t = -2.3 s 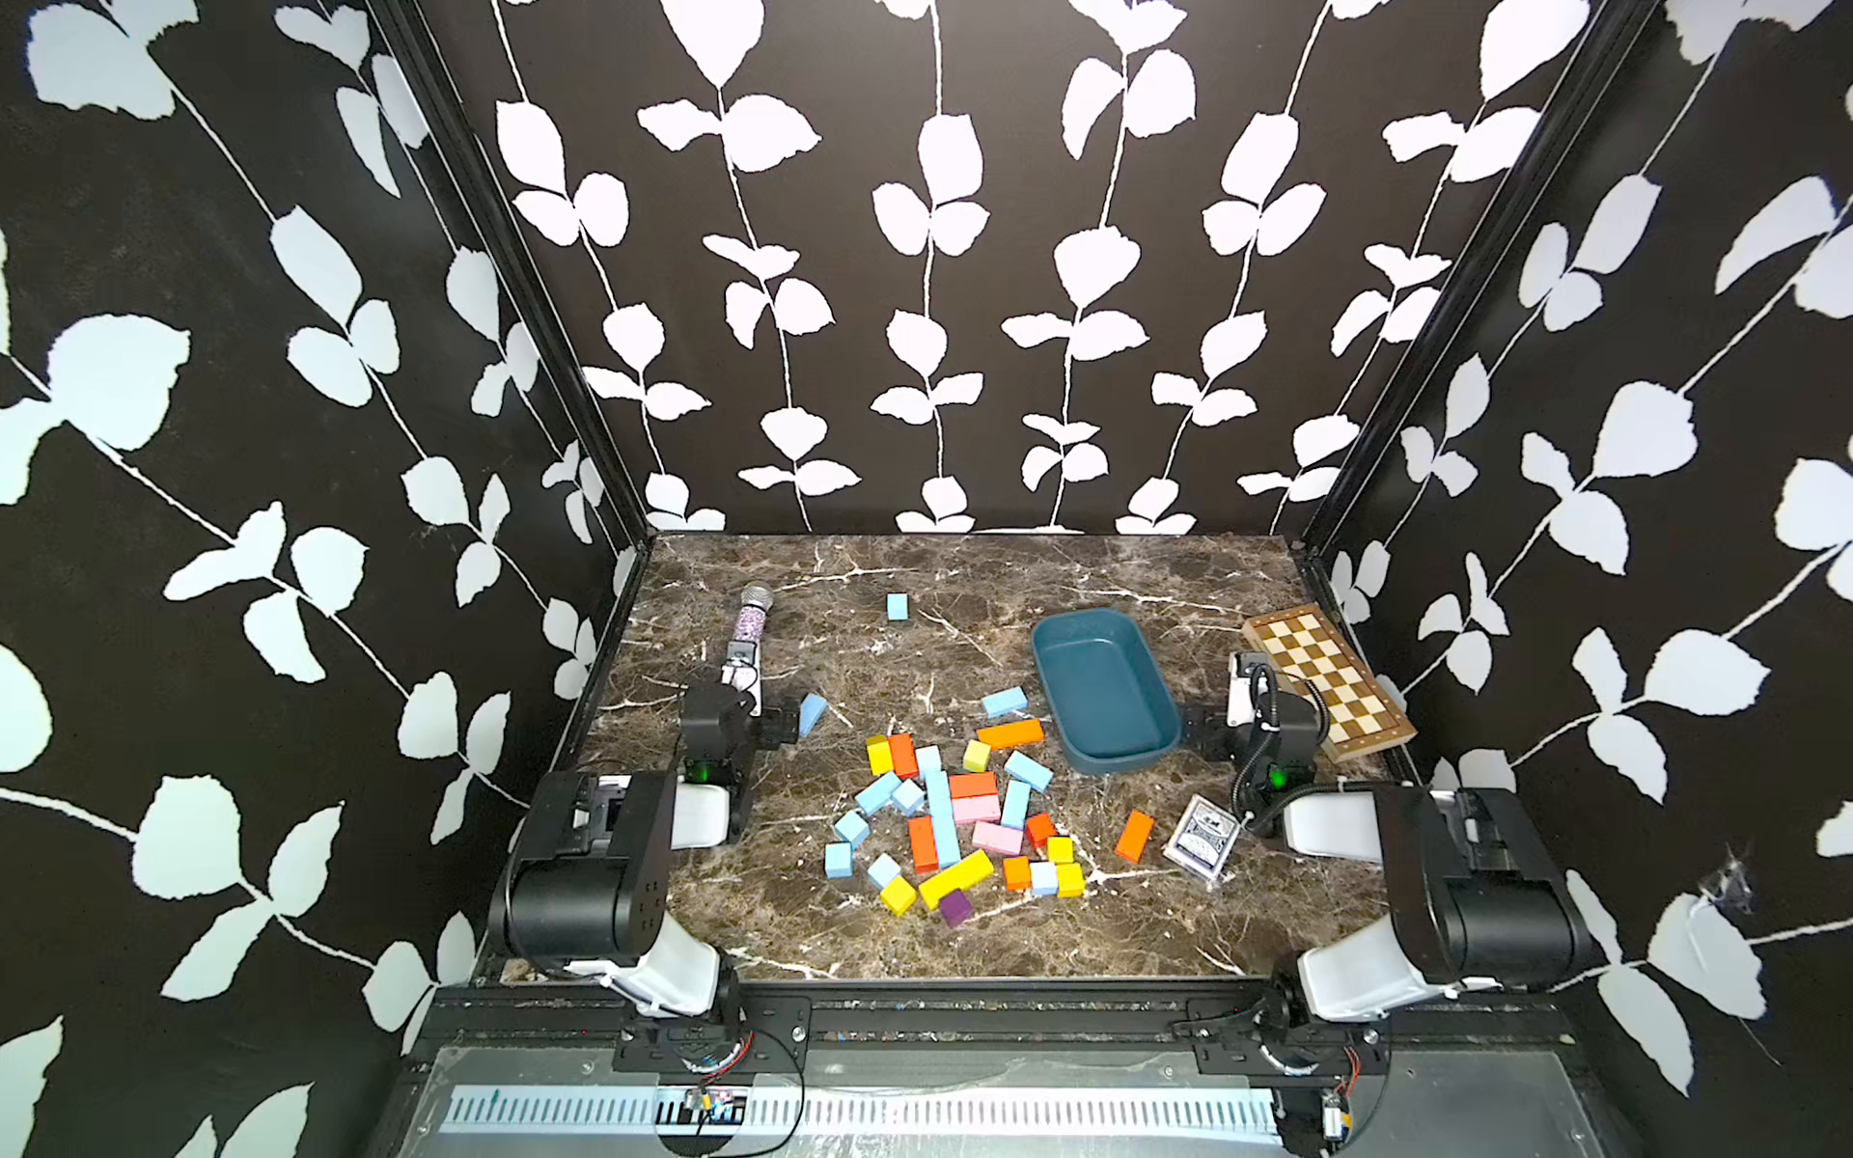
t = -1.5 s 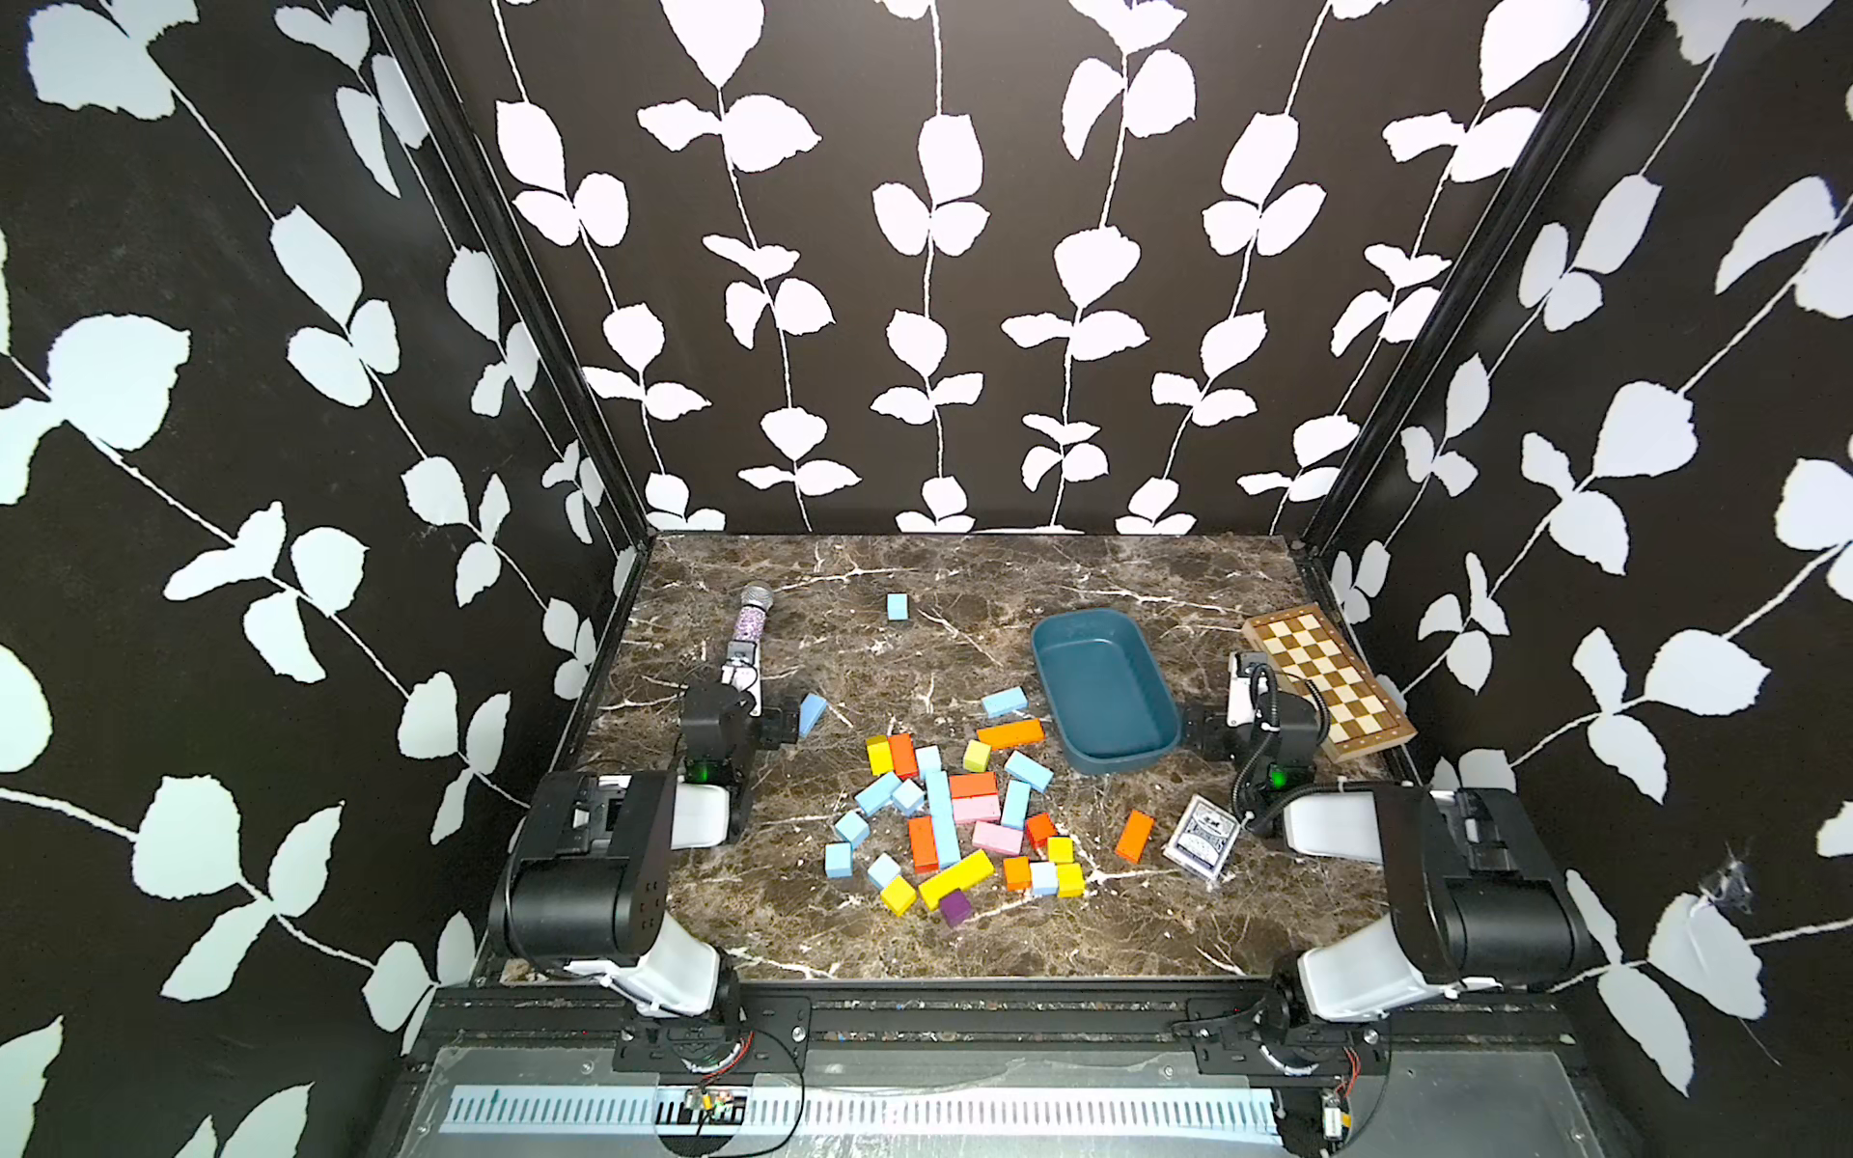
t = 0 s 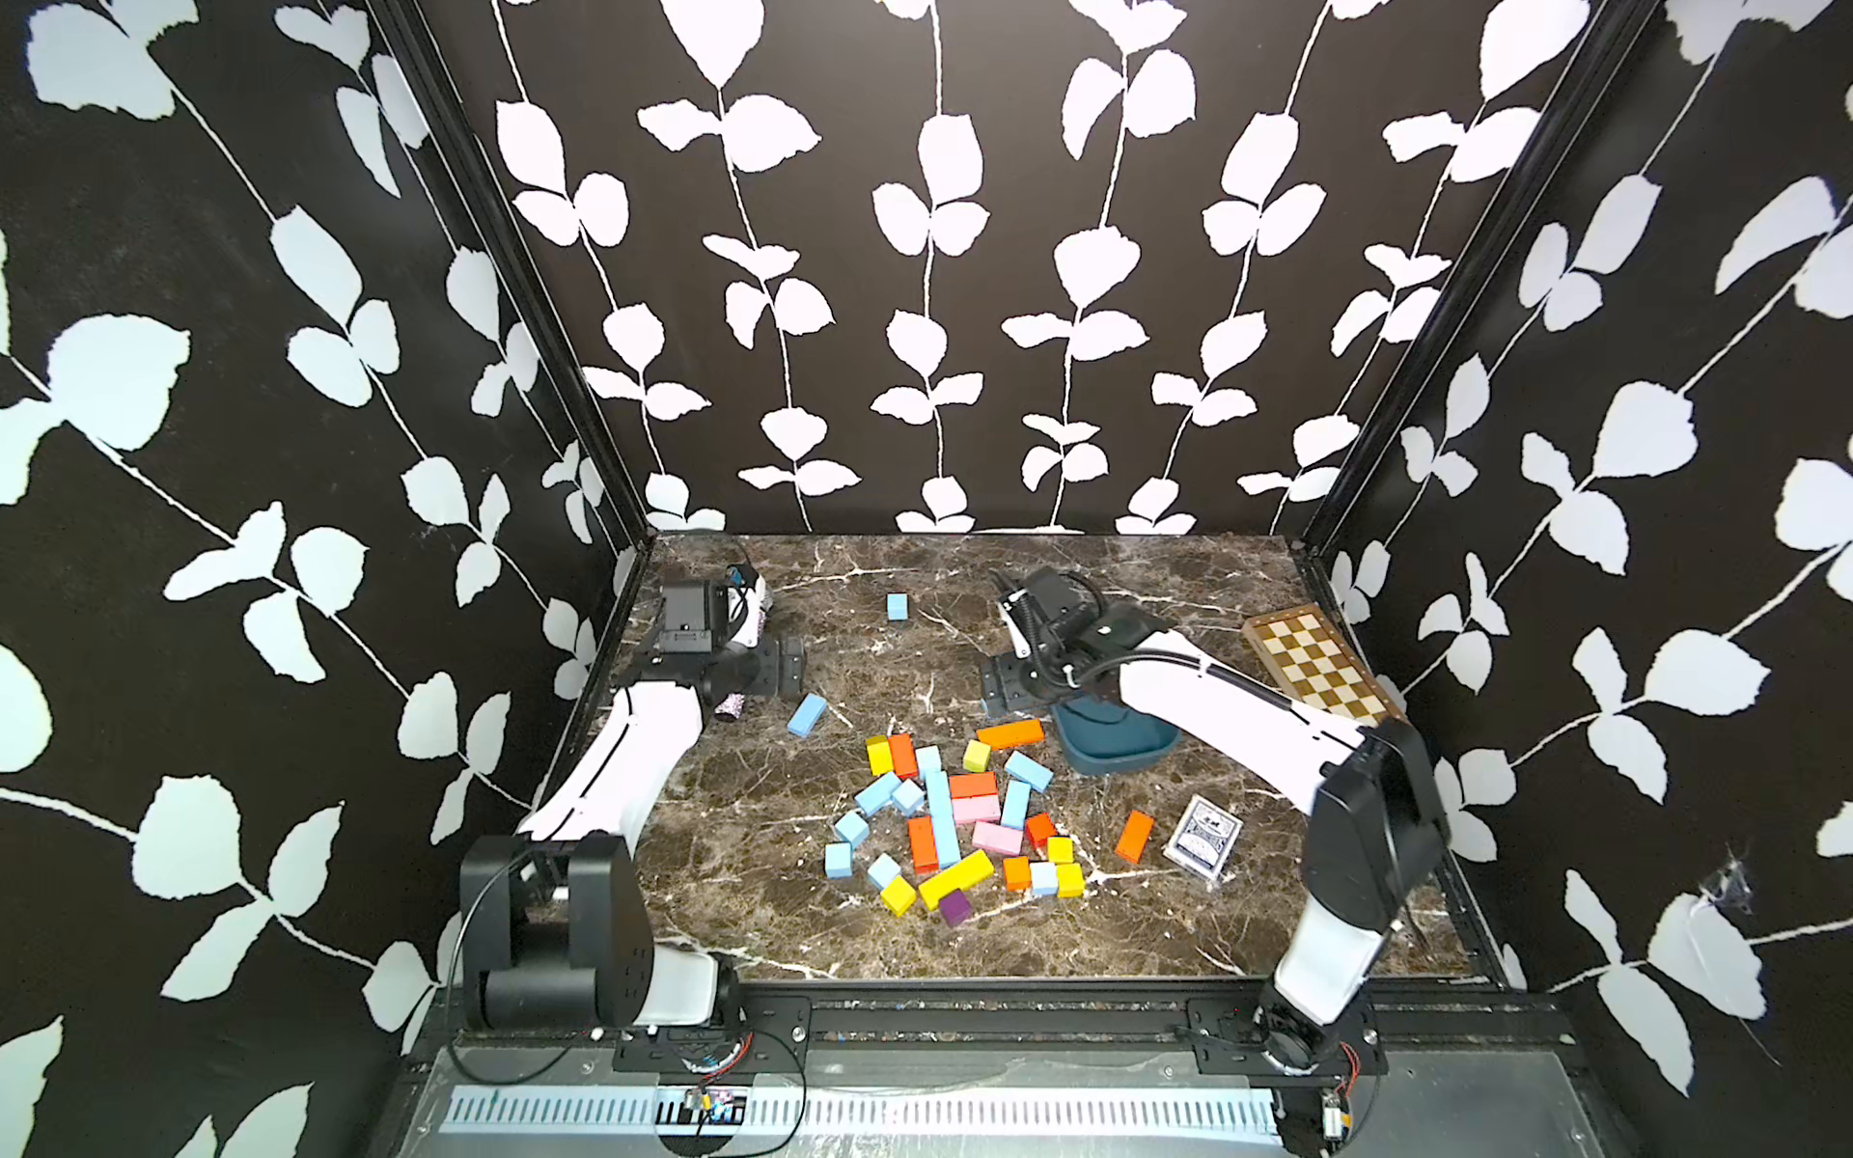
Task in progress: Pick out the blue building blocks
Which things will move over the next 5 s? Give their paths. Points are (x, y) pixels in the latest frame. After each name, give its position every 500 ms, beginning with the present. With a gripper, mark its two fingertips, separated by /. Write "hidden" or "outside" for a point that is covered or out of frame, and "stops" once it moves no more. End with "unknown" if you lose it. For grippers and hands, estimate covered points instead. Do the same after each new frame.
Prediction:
light blue rectangular block: (1005, 701) (1005, 701) (1005, 701) (1005, 701) (1005, 701) (1005, 701) (1112, 648) (1098, 642) hidden hidden (1077, 657)
robot's left gripper: (737, 656)/(804, 659) (754, 637)/(817, 641) (754, 645)/(818, 649) (754, 655)/(818, 659) (754, 655)/(818, 659) (765, 656)/(827, 663) (826, 630)/(884, 645) (829, 626)/(887, 641) (831, 624)/(888, 640) (833, 614)/(890, 630) (857, 602)/(893, 603)
robot's right gripper: (984, 690)/(1042, 681) (932, 705)/(982, 696) (945, 707)/(998, 696) (981, 694)/(1032, 685) (982, 711)/(1024, 702) (981, 689)/(1015, 682) (1075, 639)/(1112, 638) (1064, 651)/(1096, 652) (1055, 645)/(1087, 646) (1050, 642)/(1090, 643) (1050, 604)/(1084, 608)

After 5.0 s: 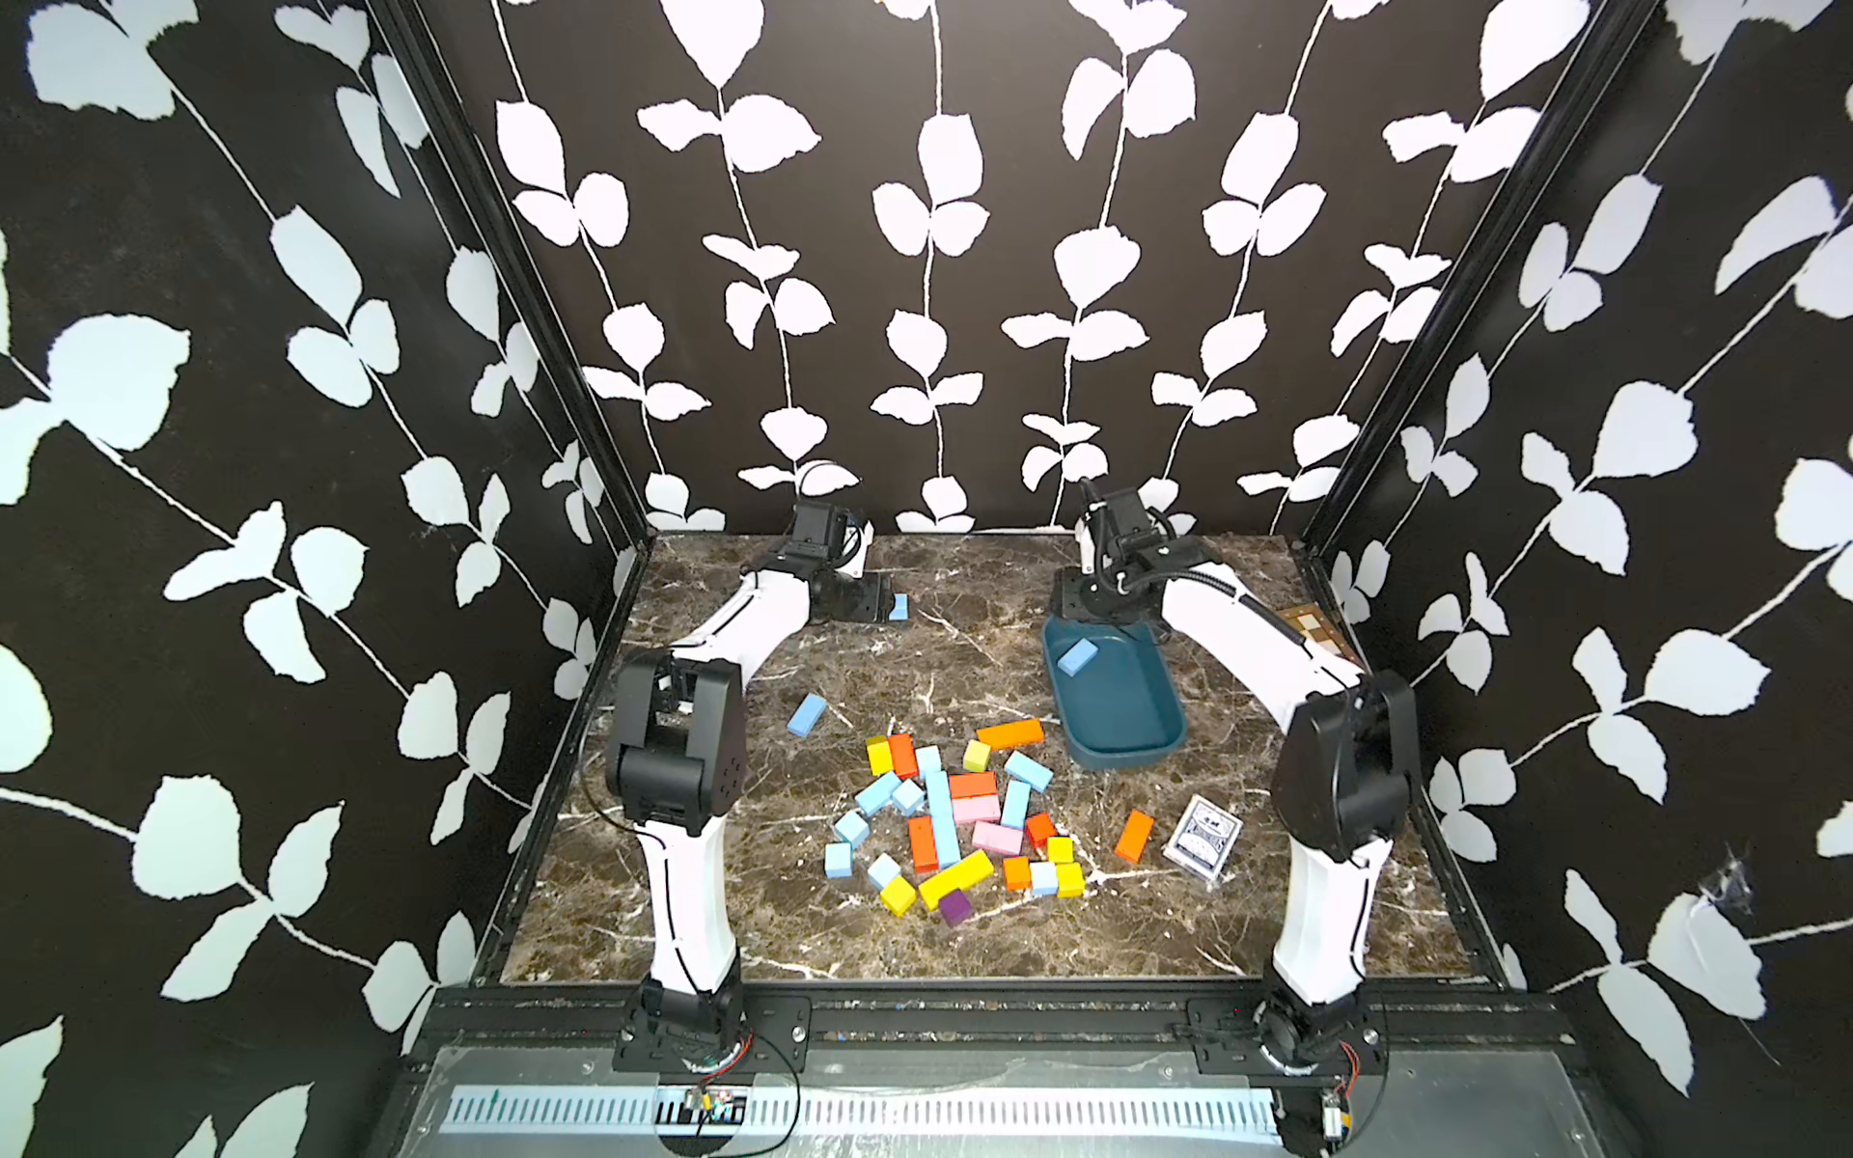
small light blue cube: (898, 605) (898, 605) hidden hidden hidden (955, 583) (959, 593) (964, 602) (991, 616) (1066, 639) (1113, 669)
robot's left gripper: (857, 602)/(893, 603) (884, 602)/(916, 603) (878, 602)/(909, 603) (888, 603)/(903, 602) (923, 598)/(935, 604) (957, 588)/(962, 603) (962, 603)/(965, 619) (968, 606)/(971, 623) (969, 596)/(974, 624) (955, 573)/(973, 612) (945, 578)/(967, 614)
robot's right gripper: (1050, 604)/(1084, 608) (1017, 603)/(1050, 609) (1006, 606)/(1037, 611) (1006, 609)/(1031, 613) (995, 609)/(1016, 614) (976, 615)/(998, 628) (966, 601)/(986, 614) (957, 609)/(976, 621) (962, 606)/(971, 612) (1088, 629)/(1103, 633) (1102, 661)/(1118, 662)

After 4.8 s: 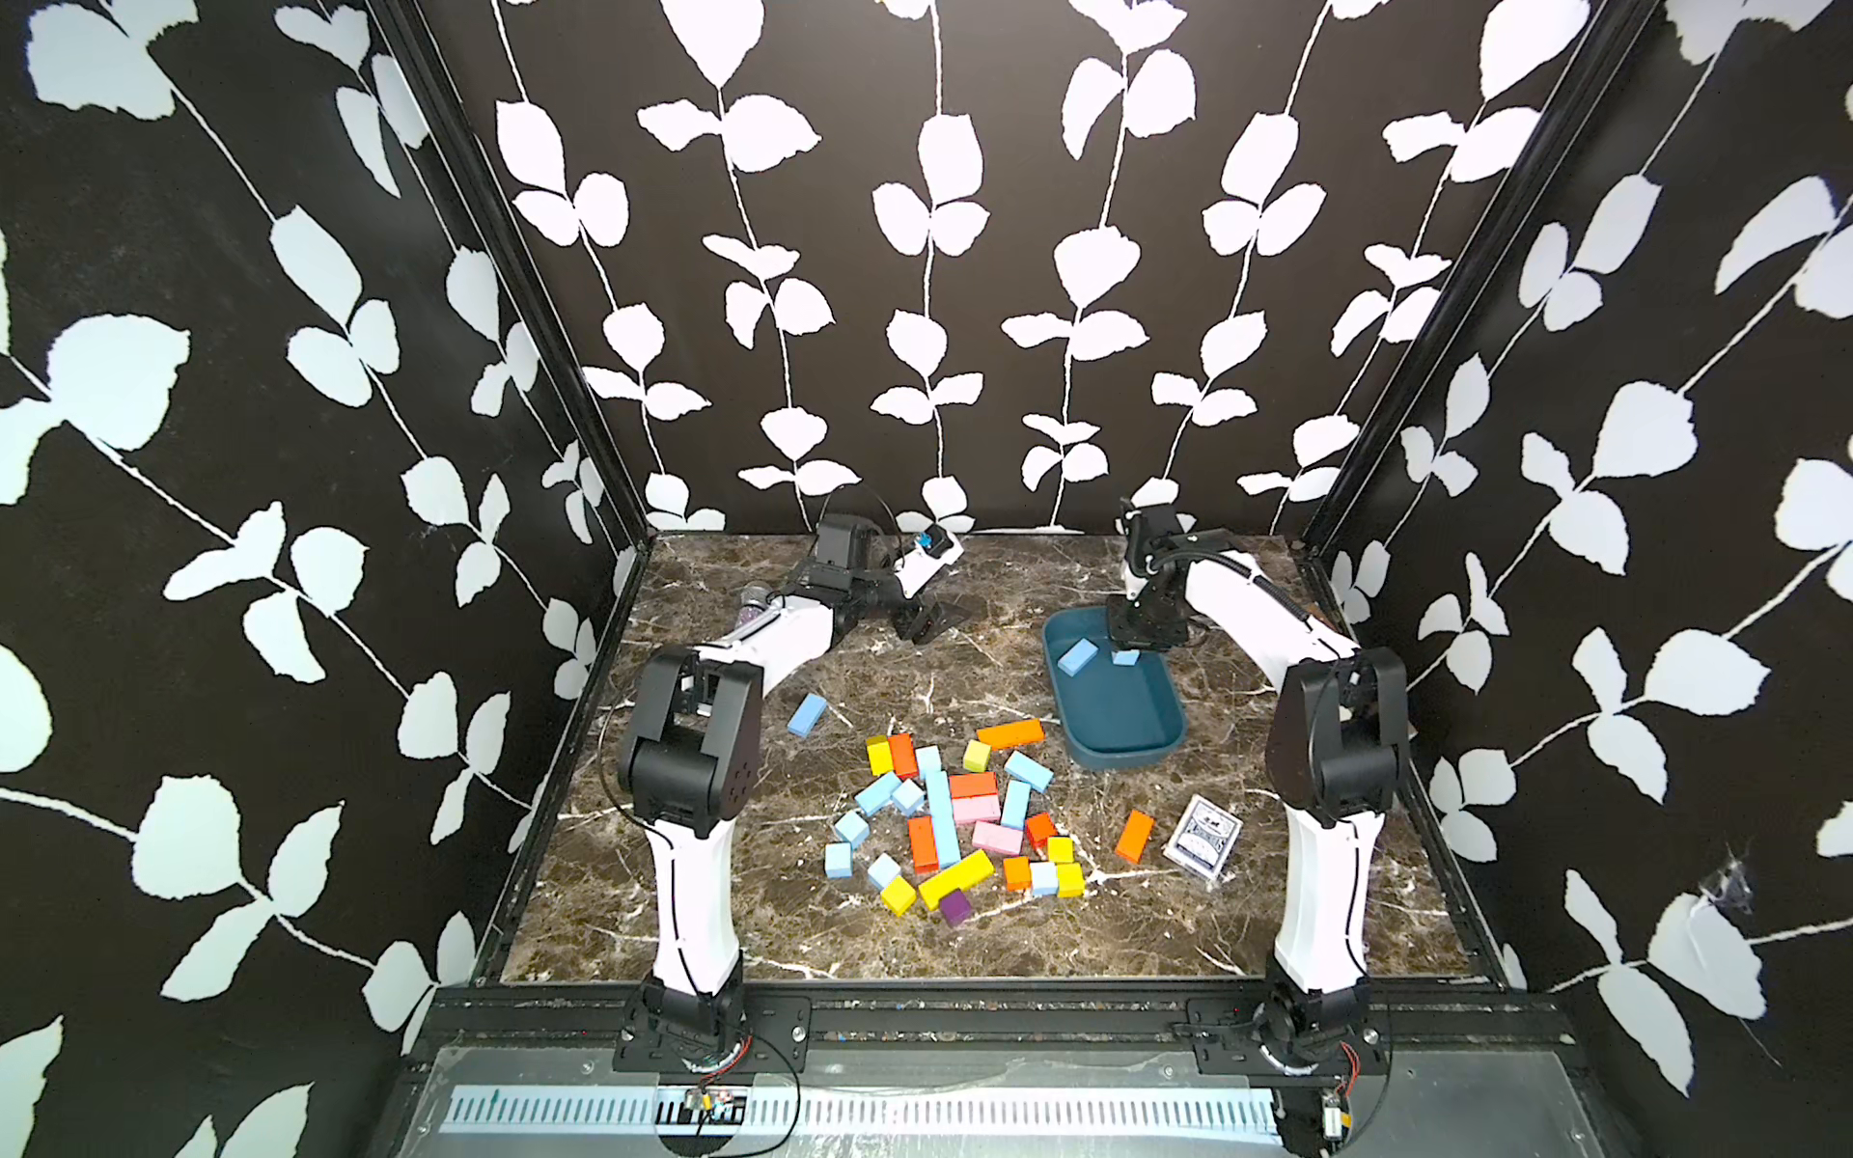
small light blue cube: (1123, 654) (1101, 676) (1085, 674) stops
light blue rectangular block: (808, 712) (808, 712) (808, 712) (808, 712) (808, 712) (808, 712) (808, 712) (818, 704) (850, 680) (892, 650) (933, 620)
robot's left gripper: (948, 577)/(969, 613) (943, 579)/(965, 614) (941, 578)/(964, 613) (940, 578)/(963, 613) (919, 596)/(943, 625) (821, 651)/(856, 669) (790, 711)/(820, 720) (796, 725)/(810, 729) (851, 677)/(861, 687) (922, 611)/(927, 621) (940, 612)/(942, 624)
robot's right gripper: (1113, 646)/(1130, 647) (1085, 669)/(1100, 668) (1076, 668)/(1091, 667) (1064, 662)/(1086, 661) (1055, 639)/(1081, 637) (986, 639)/(1011, 641) (974, 642)/(999, 644) (975, 647)/(999, 648) (952, 636)/(974, 639) (958, 639)/(976, 636) (953, 623)/(963, 601)

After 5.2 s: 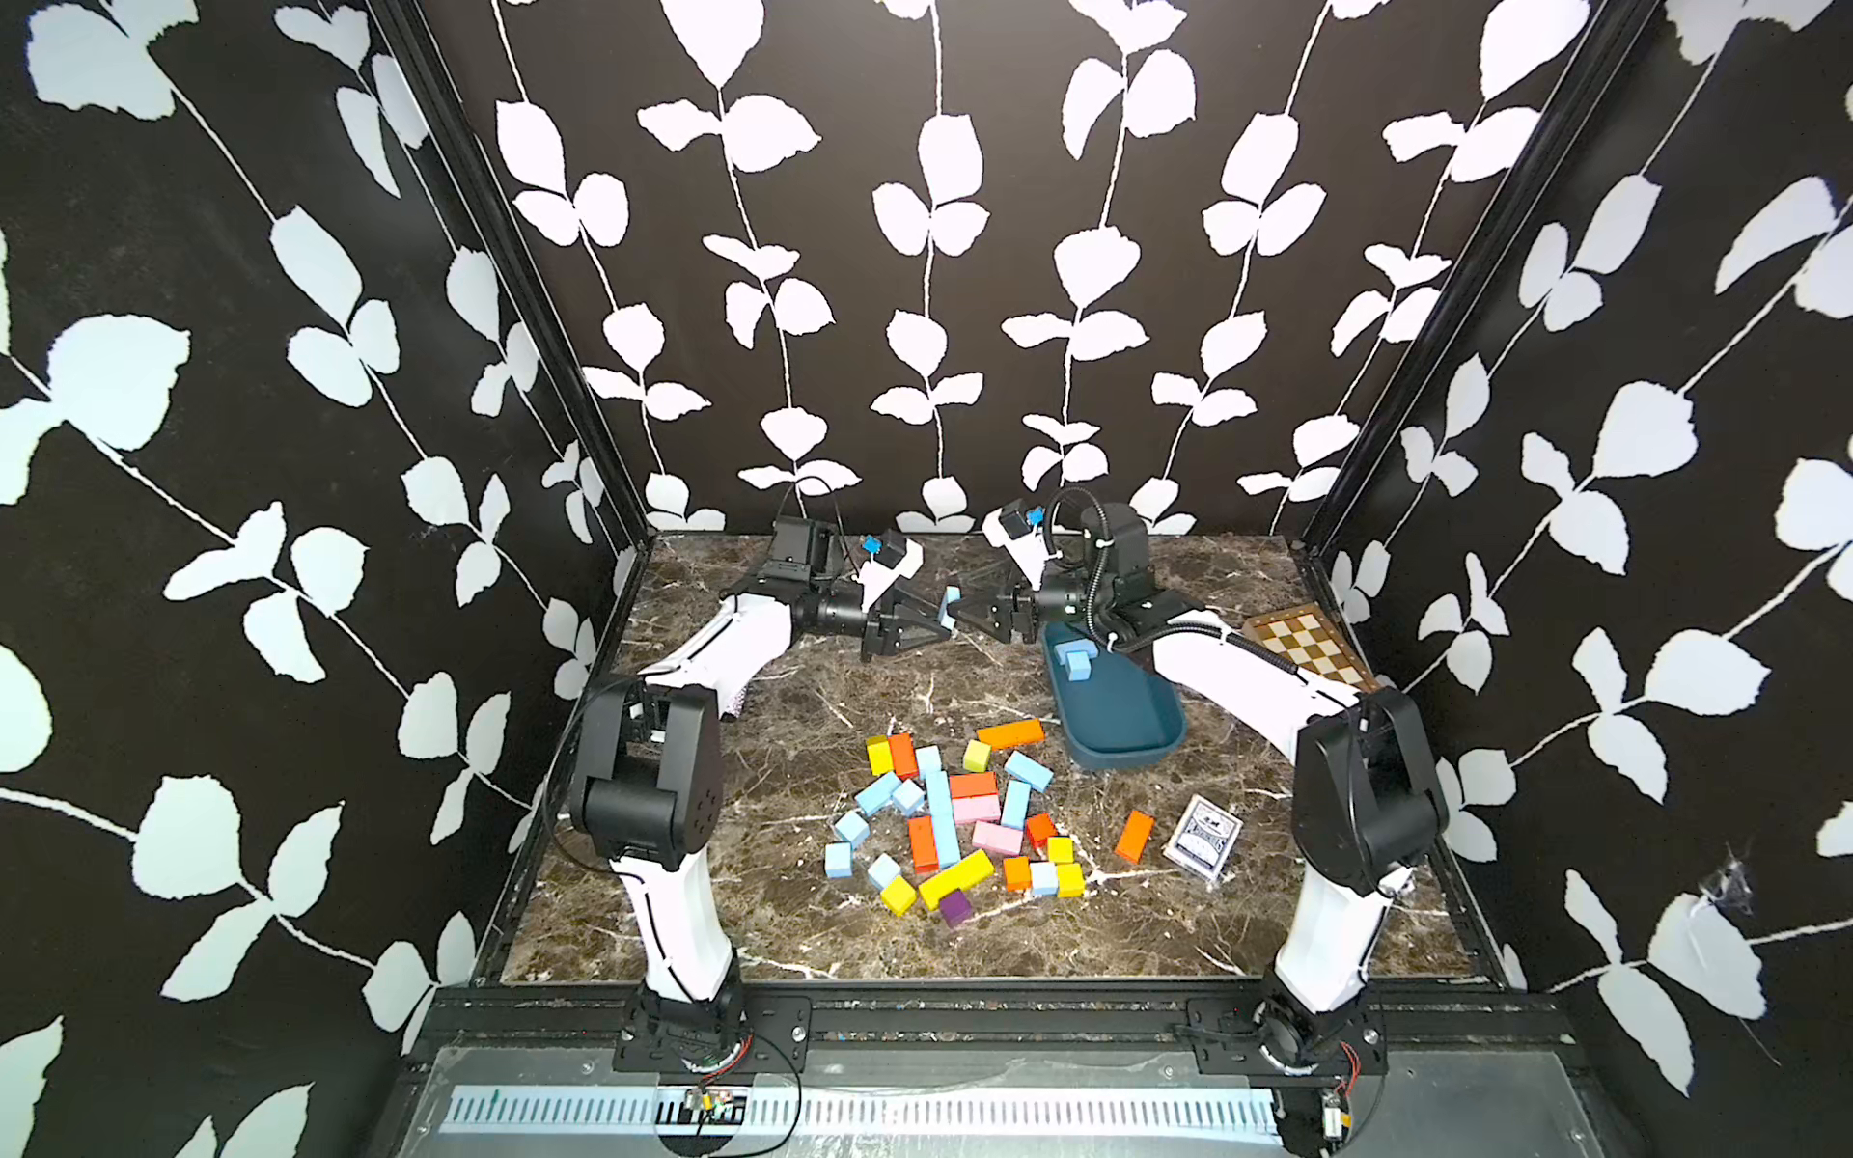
light blue rectangular block: (950, 608) (950, 608) (977, 614) (1042, 635) (1115, 675) (1142, 690) (1158, 692) (1128, 654) (1120, 656) (1115, 660) hidden
robot's left gripper: (946, 618)/(947, 631) (950, 621)/(950, 634) (950, 612)/(952, 643) (932, 595)/(951, 631) (937, 597)/(962, 631) (931, 597)/(958, 631) (930, 598)/(956, 633) (927, 599)/(953, 635) (927, 600)/(953, 635) (927, 605)/(953, 640) (912, 641)/(941, 675)
robot's right gripper: (950, 612)/(959, 588) (947, 618)/(951, 600) (949, 616)/(951, 607) (1040, 608)/(1051, 607) (1115, 658)/(1130, 664) (1130, 678)/(1146, 683) (1148, 686)/(1165, 686) (1120, 645)/(1135, 644) (1102, 644)/(1127, 643) (1101, 638)/(1128, 638) (1046, 702)/(1074, 701)

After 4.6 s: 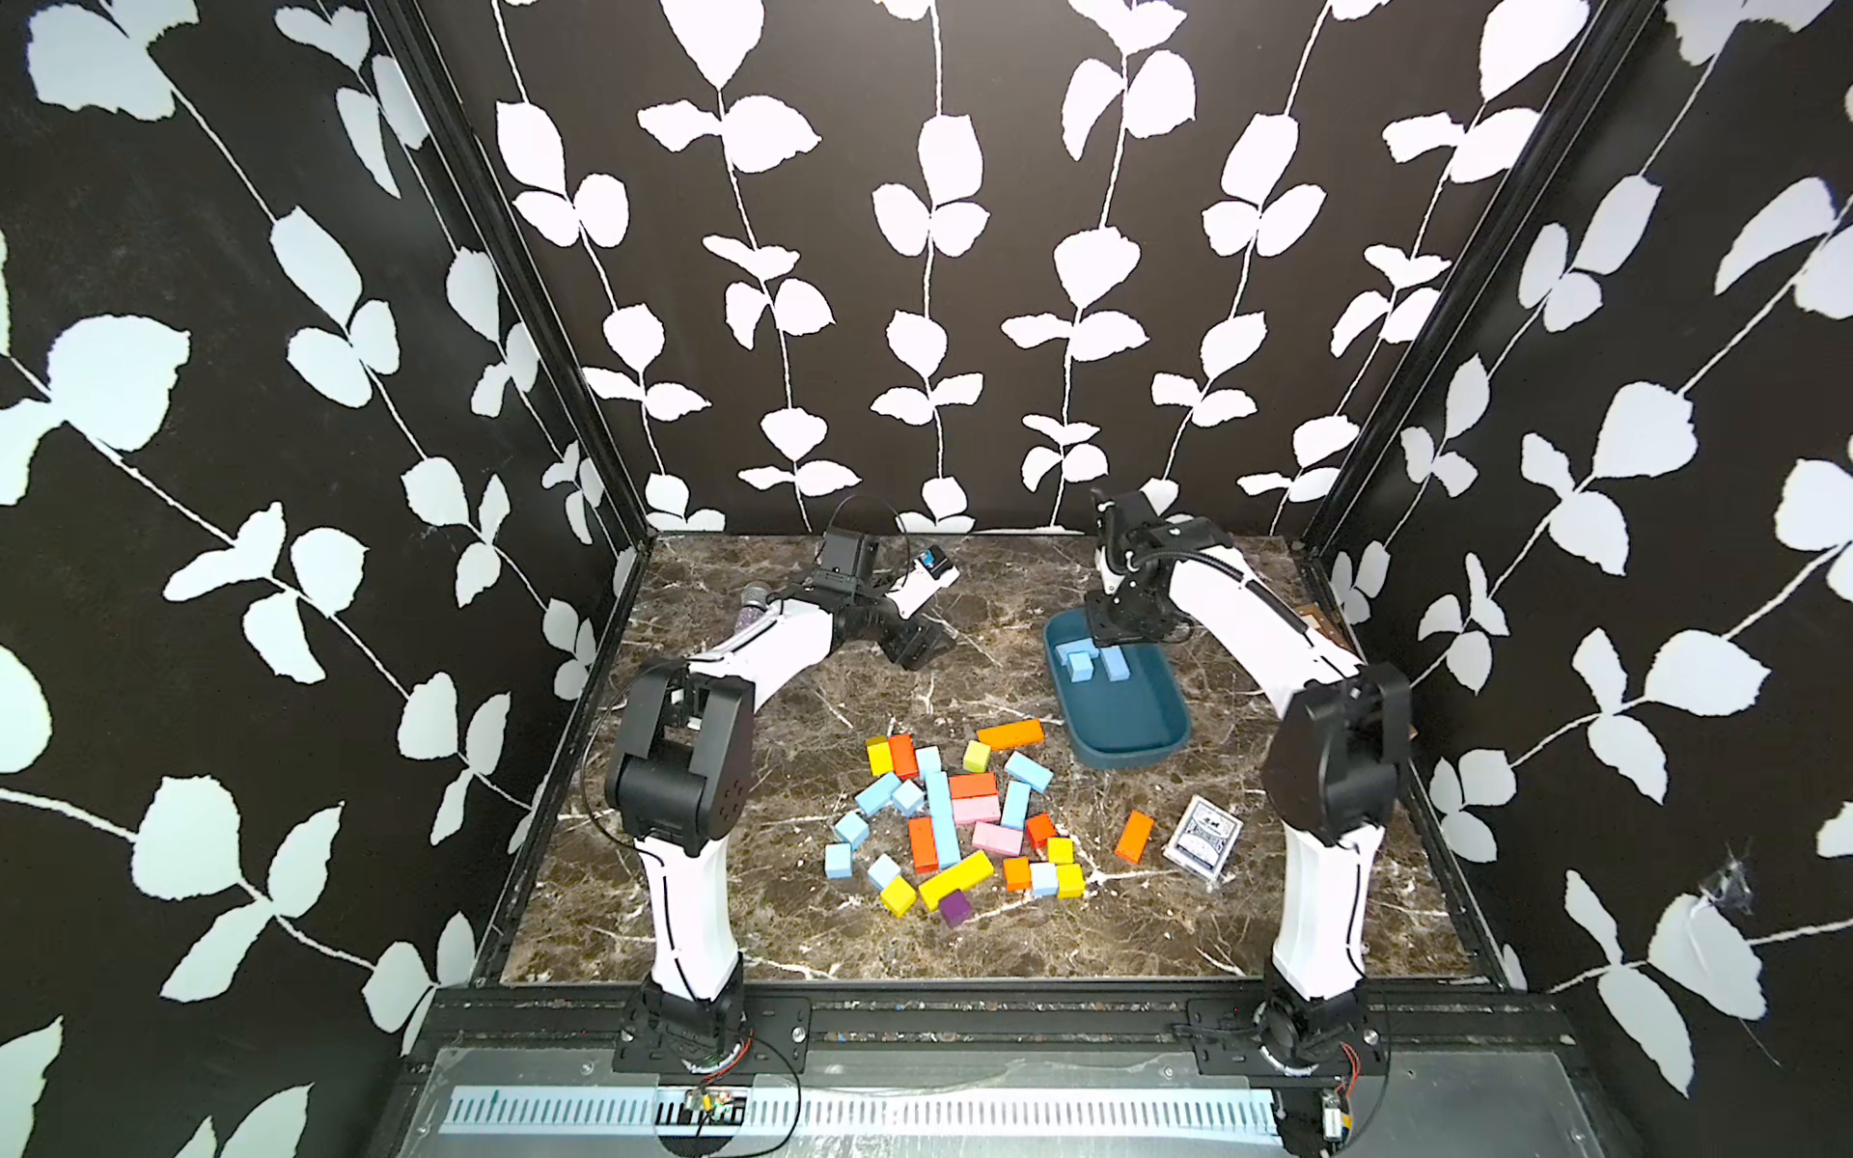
light blue rectangular block: (1028, 770) (1028, 770) (1028, 770) (1028, 770) (1028, 770) (1026, 770) (1025, 767) (1052, 737) (1079, 707) (1096, 682) (1089, 678)
robot's left gripper: (925, 610)/(952, 644) (908, 640)/(938, 676) (880, 651)/(920, 682) (830, 658)/(877, 682) (822, 661)/(870, 684) (816, 658)/(865, 681) (816, 660)/(864, 682) (827, 647)/(873, 671) (845, 630)/(884, 659) stops
robot's right gripper: (1093, 639)/(1120, 638) (1036, 718)/(1065, 717) (1013, 761)/(1044, 760) (1000, 776)/(1037, 775) (1006, 766)/(1050, 782) (1007, 760)/(1048, 781) (1007, 757)/(1041, 774) (1017, 740)/(1056, 753) (1091, 662)/(1129, 658) (1074, 685)/(1106, 677) (1065, 680)/(1099, 672)

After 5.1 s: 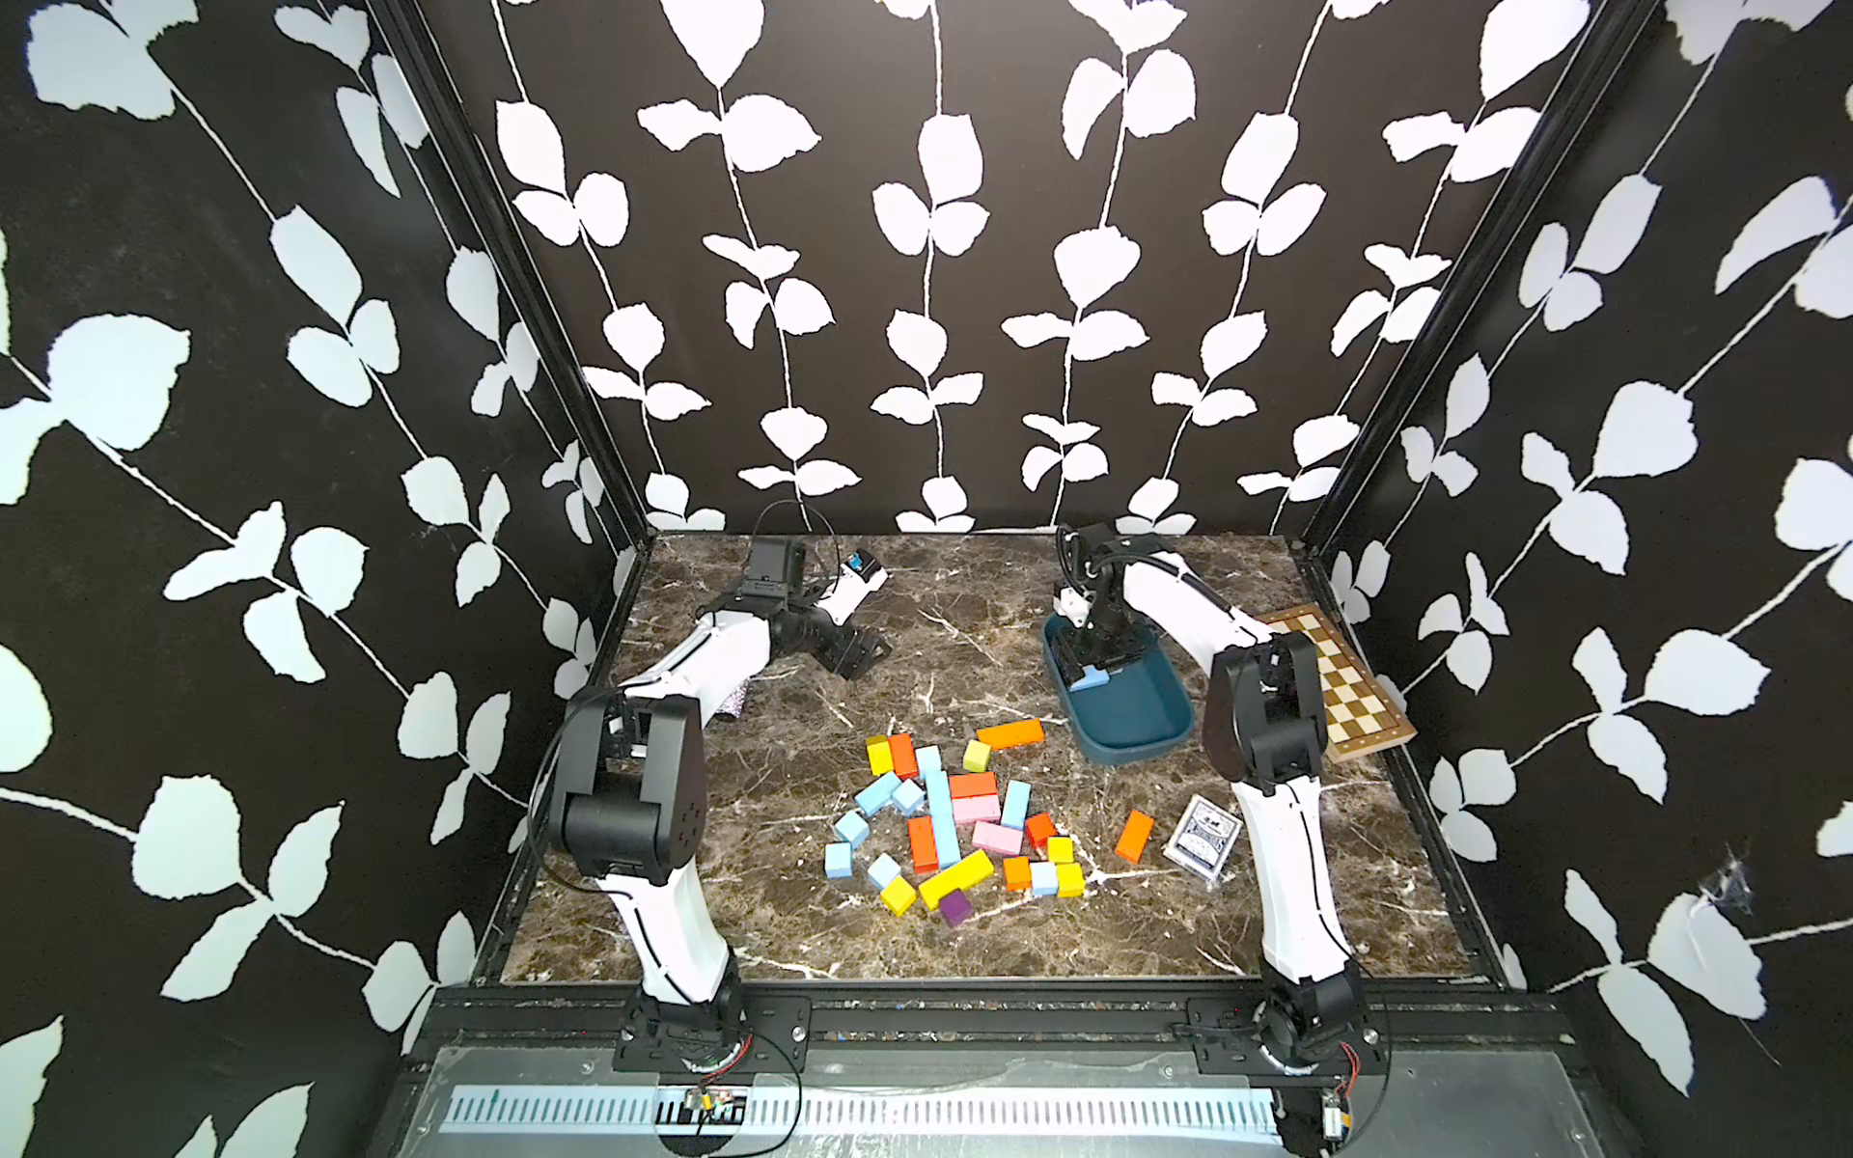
small light blue cube: (929, 761) (929, 761) (929, 761) (929, 761) (929, 761) (932, 759) hidden (1129, 689) (1124, 689) (1127, 668) (1127, 648)
robot's left gripper: (853, 621)/(888, 651) (852, 623)/(887, 654) (826, 661)/(871, 686) (779, 674)/(833, 691) (776, 672)/(831, 689) (780, 672)/(833, 689) (831, 637)/(876, 664) (908, 621)/(946, 652) stops
robot's right gripper: (1065, 681)/(1100, 672) (1067, 666)/(1103, 657) (984, 725)/(1015, 722) (921, 755)/(951, 750) (913, 762)/(942, 756) (919, 758)/(935, 755) (977, 690)/(994, 689) (1113, 679)/(1130, 679) (1114, 684)/(1131, 681) (1115, 674)/(1130, 670) (1119, 641)/(1134, 637)

